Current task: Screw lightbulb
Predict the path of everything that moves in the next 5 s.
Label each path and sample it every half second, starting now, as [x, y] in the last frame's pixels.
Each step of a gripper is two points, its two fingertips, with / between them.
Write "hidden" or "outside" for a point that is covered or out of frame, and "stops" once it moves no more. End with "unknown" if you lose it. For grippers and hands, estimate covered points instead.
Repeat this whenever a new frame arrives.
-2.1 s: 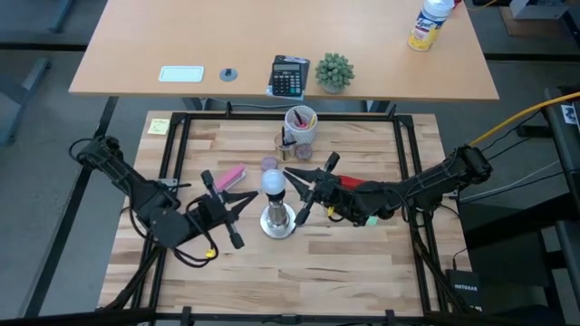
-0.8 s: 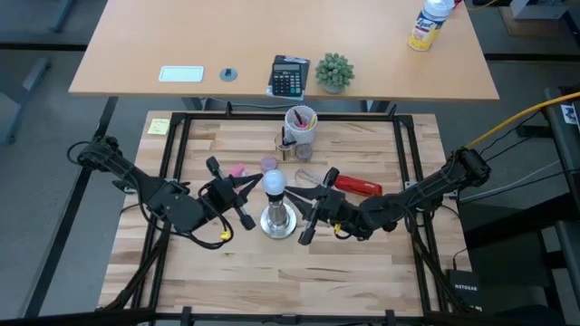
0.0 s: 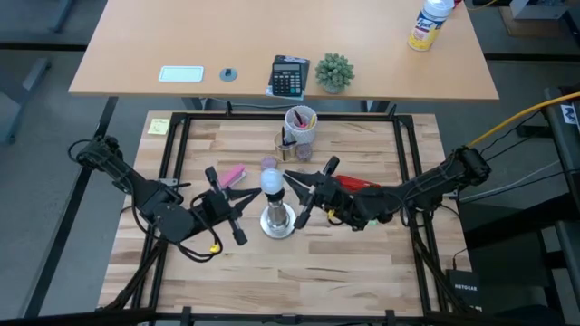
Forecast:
robot's left gripper: [262, 188]/[262, 188] [262, 190]/[262, 190] [262, 190]/[262, 190] [262, 189]/[262, 189] [261, 189]/[261, 189] [254, 175]/[254, 175] [254, 172]/[254, 172] [254, 175]/[254, 175] [254, 173]/[254, 173] [261, 168]/[261, 168] [262, 168]/[262, 168]
robot's right gripper: [283, 177]/[285, 174] [281, 174]/[283, 171] [281, 178]/[283, 174] [284, 183]/[289, 175] [284, 199]/[288, 191] [279, 199]/[283, 191] [278, 200]/[282, 192] [278, 200]/[282, 192] [277, 202]/[285, 186] [277, 199]/[286, 182] [273, 193]/[282, 177]

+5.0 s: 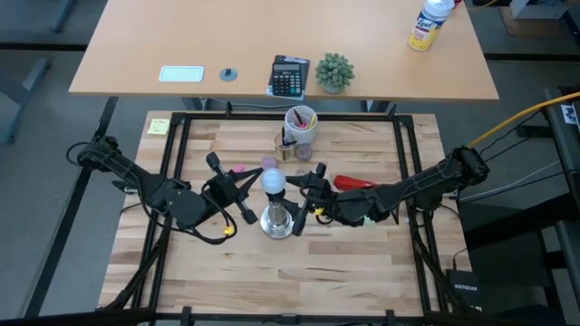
robot's left gripper: [262, 168]/[262, 168] [261, 176]/[261, 176] [263, 183]/[263, 183] [259, 191]/[259, 191] [259, 177]/[259, 177] [260, 183]/[260, 183] [266, 207]/[266, 207] [276, 210]/[276, 210] [272, 201]/[276, 210] [262, 185]/[270, 199] [269, 187]/[276, 202]

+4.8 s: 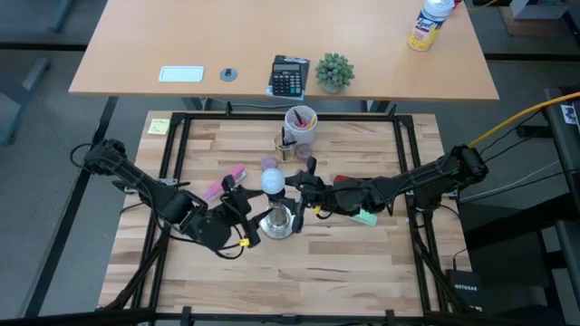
white light bulb: [273, 182] [271, 183] [270, 187] [270, 187] [270, 186] [271, 189] [273, 196] [271, 202] [272, 208] [270, 203] [269, 203]
silver lamp base with socket: [277, 215] [276, 216] [276, 216] [276, 216] [276, 216] [270, 213] [257, 216] [261, 219] [265, 225] stops
robot's left gripper: [267, 192]/[274, 207] [270, 183]/[277, 199] [271, 184]/[275, 199] [271, 185]/[277, 200] [273, 182]/[280, 196] [272, 187]/[277, 199] [268, 195]/[271, 208] [269, 199]/[271, 212] [269, 206]/[271, 219] stops
robot's right gripper: [269, 191]/[272, 179] [268, 195]/[271, 182] [268, 199]/[270, 186] [268, 199]/[270, 187] [267, 198]/[270, 185] [267, 199]/[269, 186] [267, 207]/[267, 194] [267, 210]/[267, 197] [267, 215]/[267, 202] [267, 211]/[267, 195] [267, 212]/[267, 196]

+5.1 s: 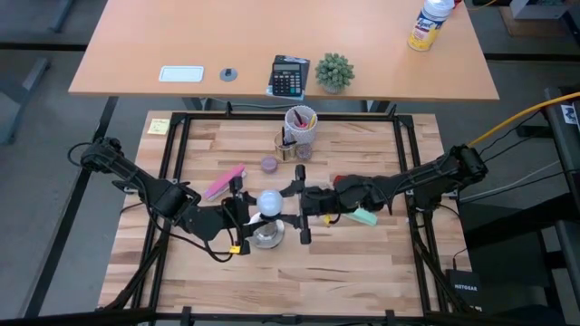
white light bulb: [269, 204] [268, 205] [270, 211] [272, 214] [275, 196] [272, 165] [278, 165] [281, 172] [284, 174] [285, 174] hidden
robot's right gripper: [266, 213]/[266, 196] [262, 214]/[262, 199] [264, 221]/[262, 208] [265, 226]/[262, 213] [266, 202]/[266, 189] [268, 171]/[271, 160] [283, 173]/[286, 163] [285, 184]/[287, 176] [286, 183]/[289, 174] [286, 183]/[291, 170] [274, 176]/[279, 163]

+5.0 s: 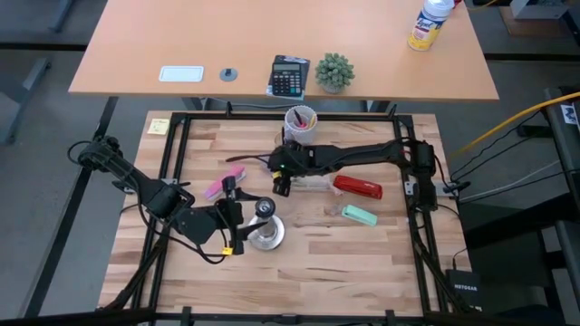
robot's left gripper: [265, 198]/[268, 219] [259, 201]/[261, 223] [249, 195]/[251, 216] [234, 190]/[235, 212] [204, 164]/[203, 187] [194, 154]/[193, 178] [191, 170]/[185, 191] [202, 200]/[191, 220] [203, 203]/[192, 221] stops
robot's right gripper: [274, 176]/[279, 163] [272, 174]/[276, 160] [271, 179]/[275, 165] [280, 165]/[285, 150] [266, 134]/[274, 117] [274, 141]/[280, 124] [292, 161]/[296, 142] [295, 202]/[293, 182] [300, 228]/[295, 205] [302, 221]/[301, 201] [357, 185]/[354, 163]

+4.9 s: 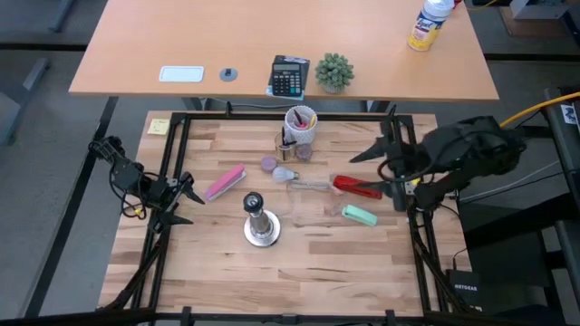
robot's left gripper: [205, 206]/[194, 224] [206, 201]/[197, 219] [208, 191]/[203, 211] [210, 189]/[207, 209] [212, 191]/[207, 209] [212, 193]/[208, 210] [212, 182]/[212, 199] [212, 176]/[214, 192] stops
robot's right gripper: [351, 187]/[348, 165] [366, 189]/[364, 170] [370, 184]/[370, 168] [361, 197]/[360, 184] [360, 198]/[360, 183] [360, 198]/[360, 184] [354, 205]/[354, 190] [352, 208]/[352, 194] [352, 208]/[352, 194] [356, 203]/[356, 189] [361, 198]/[360, 184]

